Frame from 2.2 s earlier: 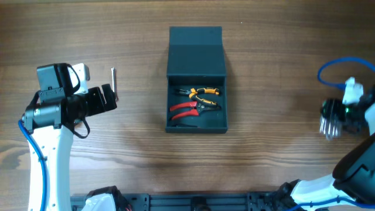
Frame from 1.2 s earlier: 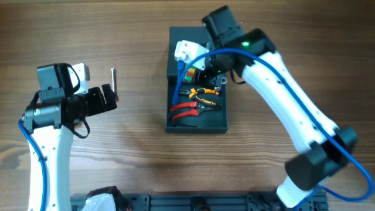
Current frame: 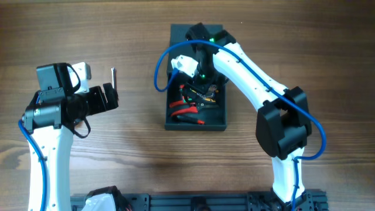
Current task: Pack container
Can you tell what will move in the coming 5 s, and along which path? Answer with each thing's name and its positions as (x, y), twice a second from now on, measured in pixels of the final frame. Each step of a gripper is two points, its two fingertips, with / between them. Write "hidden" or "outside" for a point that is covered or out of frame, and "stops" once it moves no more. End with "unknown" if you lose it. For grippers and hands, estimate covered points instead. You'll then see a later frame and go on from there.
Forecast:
small silver wrench: (114, 84) (114, 84) (114, 84) (114, 84) (114, 84) (114, 84) (114, 84) (114, 84) (115, 81) (116, 76) (118, 72)
robot's left gripper: (87, 102)/(116, 94) (73, 63)/(109, 59) (99, 71)/(126, 66) (107, 75)/(133, 72) (105, 82)/(131, 79) (106, 89)/(131, 84) (105, 90)/(128, 85) (107, 91)/(123, 87) (113, 89)/(118, 88) (116, 89)/(116, 89) (126, 63)/(126, 63)
robot's right gripper: (187, 101)/(200, 80) (239, 37)/(277, 33) (289, 31)/(327, 38) (290, 38)/(321, 47) (282, 45)/(311, 52) stops

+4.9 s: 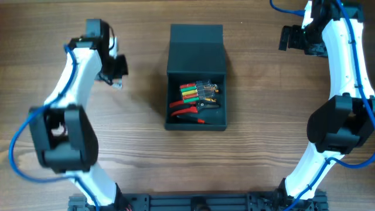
small silver wrench: (118, 72) hidden hidden (190, 115) stops
robot's left gripper: (120, 77)/(120, 77) (183, 68)/(183, 68) (192, 100)/(192, 100) (188, 111)/(189, 117) (186, 102)/(190, 119) (115, 50)/(146, 63) (45, 93)/(71, 70) (57, 127)/(76, 103) (61, 131)/(78, 107) (63, 128)/(79, 104) (64, 127)/(78, 104)

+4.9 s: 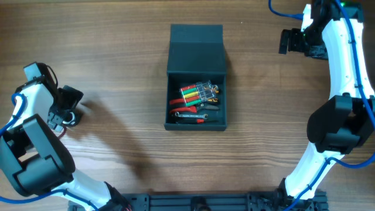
black and white tape measure: (70, 118) (70, 118) (71, 118) (71, 117) (72, 116) (74, 114) (78, 110) hidden (191, 93) (187, 95) (181, 98)
robot's left gripper: (63, 126)/(78, 103) (66, 128)/(80, 105) (68, 127)/(81, 107) (71, 124)/(80, 110) (72, 123)/(79, 111) (72, 123)/(79, 111) (77, 100)/(87, 90) (159, 45)/(174, 54) (195, 78)/(200, 91) (187, 93)/(192, 105) (180, 89)/(191, 108)

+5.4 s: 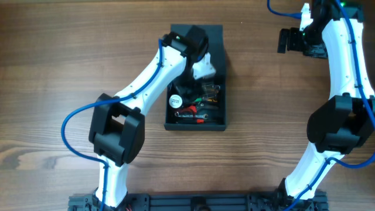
dark green box with hinged lid: (196, 78) (196, 78) (196, 78) (196, 78) (196, 78) (195, 78) (195, 76) (199, 72) (202, 73) (201, 79) (198, 90)
robot's left gripper: (180, 80)/(194, 100) (148, 29)/(158, 31) (154, 44)/(154, 44) (163, 55)/(163, 55) (171, 62)/(171, 62) (172, 62)/(172, 62) (171, 52)/(171, 52) (171, 45)/(171, 45) (175, 44)/(175, 44) (171, 44)/(171, 44) (163, 59)/(163, 59)
robot's right gripper: (279, 50)/(307, 54) (267, 40)/(267, 40) (245, 49)/(245, 49) (239, 55)/(239, 55) (225, 65)/(225, 65) (223, 64)/(223, 64) (220, 62)/(220, 62) (226, 55)/(226, 55) (236, 49)/(237, 49) (238, 60)/(238, 60) (224, 70)/(225, 70)

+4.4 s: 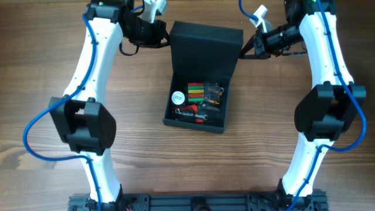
dark green box with hinged lid: (202, 76) (199, 88) (197, 100) stops
robot's left gripper: (173, 42)/(173, 42) (166, 55)/(166, 55) (159, 60)/(159, 60) (148, 40)/(148, 40) (166, 49)/(166, 49) (170, 53)/(170, 53) (174, 58)/(174, 58) (180, 66)/(180, 66) (177, 72)/(177, 72) stops
robot's right gripper: (239, 56)/(239, 56) (225, 69)/(226, 69) (235, 64)/(236, 64) (263, 50)/(263, 50) (267, 50)/(267, 50) (223, 86)/(223, 86) (219, 99)/(219, 99) (220, 107)/(220, 107) stops

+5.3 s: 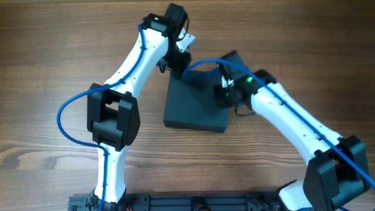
robot's left gripper: (172, 67)/(185, 72) (118, 29)/(149, 36) (62, 28)/(101, 25) (70, 74)/(106, 68) (82, 107)/(115, 101) stops
robot's right gripper: (220, 97)/(229, 96) (263, 12)/(299, 16) (303, 24)/(344, 33) (283, 92)/(317, 97) (269, 112)/(300, 117) (268, 113)/(298, 118) (268, 116)/(297, 122) (274, 119)/(309, 117) (265, 111)/(297, 107) stops

